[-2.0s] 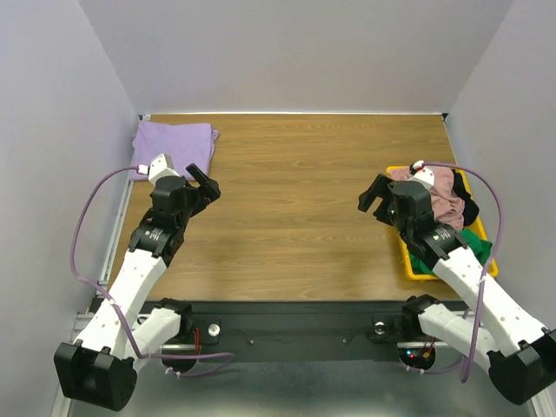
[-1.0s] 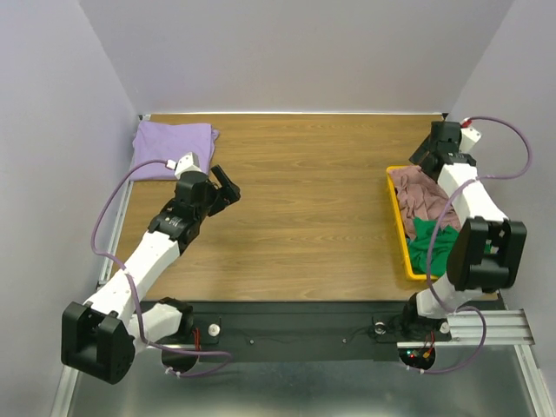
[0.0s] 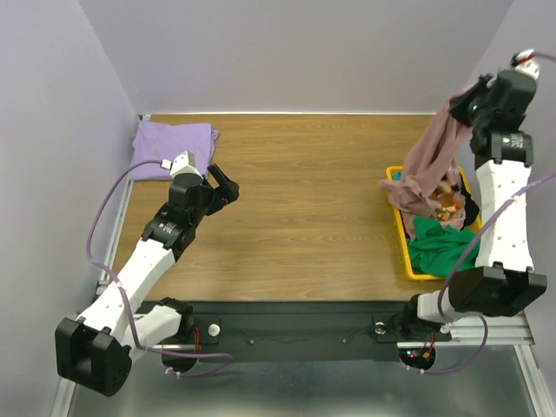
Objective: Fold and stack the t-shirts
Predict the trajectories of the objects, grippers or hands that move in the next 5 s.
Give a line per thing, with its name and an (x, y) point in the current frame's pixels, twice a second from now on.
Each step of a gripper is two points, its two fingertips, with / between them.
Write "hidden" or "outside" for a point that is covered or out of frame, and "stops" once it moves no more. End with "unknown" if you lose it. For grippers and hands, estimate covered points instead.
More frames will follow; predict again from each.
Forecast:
pink t-shirt: (428, 171) (337, 113) (245, 175) (278, 190) (292, 196) (292, 196) (292, 196) (277, 185) (257, 173) (269, 215) (266, 202)
robot's left gripper: (211, 198)/(236, 185) (203, 204)/(227, 189) (187, 214)/(209, 194) (196, 213)/(219, 194) (216, 181)/(239, 167) (219, 173)/(238, 161) (233, 163)/(233, 163) (210, 145)/(210, 144) (128, 135)/(128, 135) (65, 148)/(65, 148) (193, 80)/(214, 69)
robot's right gripper: (450, 98)/(450, 98) (301, 42)/(301, 42) (311, 113)/(311, 113) (346, 150)/(374, 158) (304, 218)/(331, 218) (308, 231)/(335, 233) (308, 229)/(333, 232) (332, 210)/(332, 210) (398, 138)/(398, 138) (442, 117)/(442, 117) (384, 129)/(385, 130)

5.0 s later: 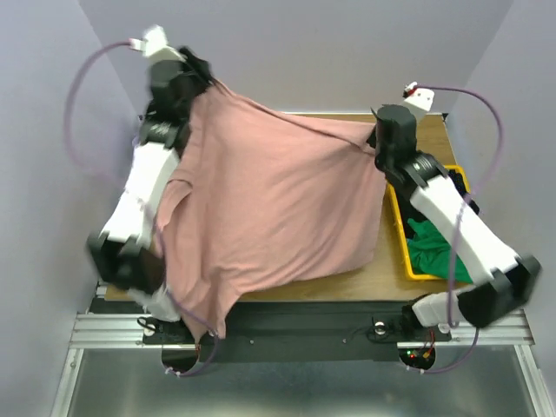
pink t-shirt: (265, 202) (288, 202) (288, 202) (288, 202) (288, 202) (288, 202) (290, 202) (294, 196) stops
robot's left gripper: (189, 72)/(204, 64) (204, 124)/(230, 115) (210, 148)/(238, 139) (212, 171)/(238, 161) (219, 188)/(244, 179) (222, 184)/(247, 175) (226, 177)/(250, 168) (225, 172)/(249, 163) (240, 236)/(266, 226) (241, 291)/(270, 283) (252, 280)/(260, 278)
robot's right gripper: (384, 126)/(384, 126) (357, 138)/(383, 149) (348, 165)/(374, 174) (354, 185)/(379, 196) (373, 184)/(398, 196) (365, 158)/(390, 168) (358, 149)/(381, 157) (359, 146)/(383, 154) (365, 171)/(391, 182) (364, 206)/(389, 217) (349, 233)/(374, 243)

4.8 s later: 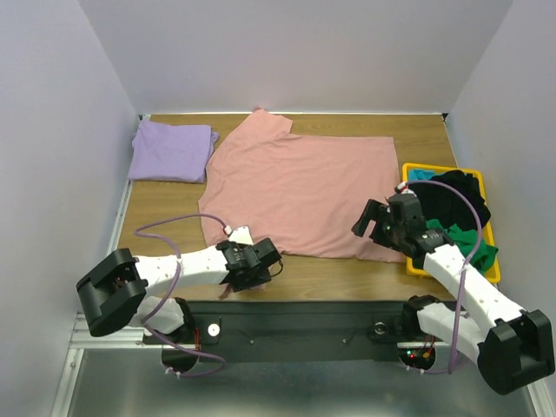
pink t-shirt: (294, 196) (294, 198) (294, 199) (294, 200) (294, 196) (294, 189) (295, 180) stops
robot's left gripper: (246, 283)/(265, 277) (259, 282)/(260, 281) (258, 286)/(258, 286) (254, 287)/(255, 287) (252, 264)/(252, 264) (248, 225)/(249, 225) (247, 187)/(248, 187) (229, 166)/(256, 161) (224, 194)/(251, 186) (230, 208)/(256, 201) (233, 195)/(259, 187)
robot's right gripper: (352, 229)/(377, 238) (358, 244)/(383, 258) (368, 247)/(389, 266) (377, 252)/(384, 259) (379, 247)/(379, 247) (380, 220)/(380, 220) (375, 196)/(375, 196) (367, 171)/(385, 178) (344, 184)/(370, 191) (353, 184)/(378, 192) (357, 177)/(382, 184)

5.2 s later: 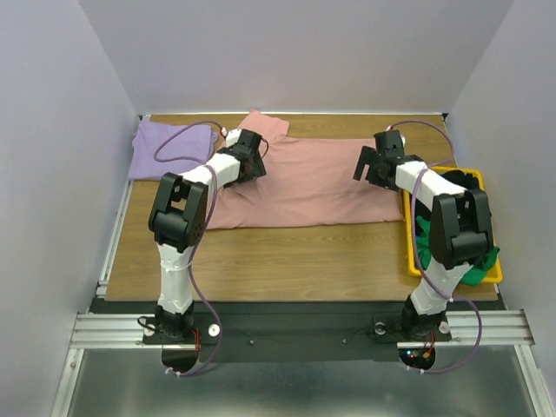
pink t-shirt: (295, 178) (295, 178) (295, 178) (295, 188) (294, 209) stops
robot's left gripper: (232, 181)/(256, 173) (228, 143)/(253, 134) (222, 199)/(247, 188) (218, 220)/(241, 206) (207, 256)/(229, 236) (200, 239)/(222, 218) (226, 137)/(253, 124) (245, 128)/(269, 121) (244, 135)/(261, 129) (253, 135)/(257, 133) (250, 137)/(250, 137)
robot's right gripper: (359, 177)/(385, 185) (360, 180)/(387, 188) (345, 204)/(370, 211) (347, 218)/(372, 227) (351, 236)/(375, 247) (354, 225)/(379, 237) (352, 173)/(378, 185) (358, 174)/(384, 185) (357, 180)/(384, 191) stops

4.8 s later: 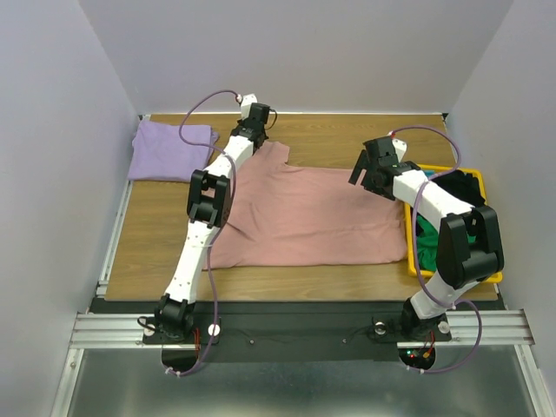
pink t-shirt: (294, 214) (294, 213) (294, 213) (294, 214) (295, 214) (298, 219) (300, 225) stops
robot's left gripper: (254, 135)/(254, 135) (247, 122)/(247, 122) (245, 129)/(245, 129) (245, 134)/(245, 134) (243, 145)/(243, 145) (236, 165)/(236, 165) (228, 203)/(228, 203) (215, 210)/(215, 210) (204, 237)/(224, 221) (227, 201)/(250, 188) (244, 204)/(260, 199)
robot's right gripper: (358, 181)/(384, 192) (359, 173)/(384, 184) (366, 158)/(389, 170) (368, 161)/(383, 170) (375, 168)/(375, 168) (380, 175)/(380, 175) (385, 195)/(385, 195) (385, 198)/(385, 198) (368, 201)/(393, 214) (345, 204)/(370, 213) (350, 209)/(374, 218)

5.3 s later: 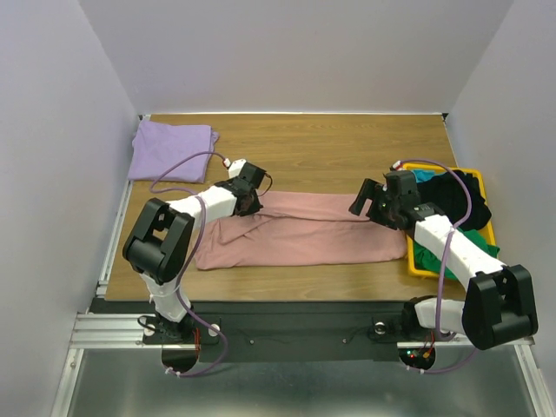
pink t-shirt: (301, 228) (301, 228) (301, 228) (301, 228) (299, 228) (294, 225) (301, 220) (304, 217) (293, 222) stops
robot's left gripper: (251, 209)/(254, 208) (261, 219)/(264, 218) (267, 245)/(296, 240) (249, 216)/(276, 205) (237, 217)/(262, 207) (228, 213)/(251, 200) (242, 202)/(266, 191) (276, 153)/(299, 146) (299, 140)/(318, 130) (307, 129)/(323, 118) (281, 154)/(305, 149)
robot's right gripper: (351, 208)/(376, 218) (351, 209)/(376, 219) (351, 212)/(376, 223) (349, 200)/(374, 209) (348, 199)/(373, 207) (366, 204)/(393, 214) (342, 206)/(368, 213) (321, 245)/(345, 250) (283, 289)/(307, 284) (281, 275)/(305, 269) (307, 272)/(333, 271)

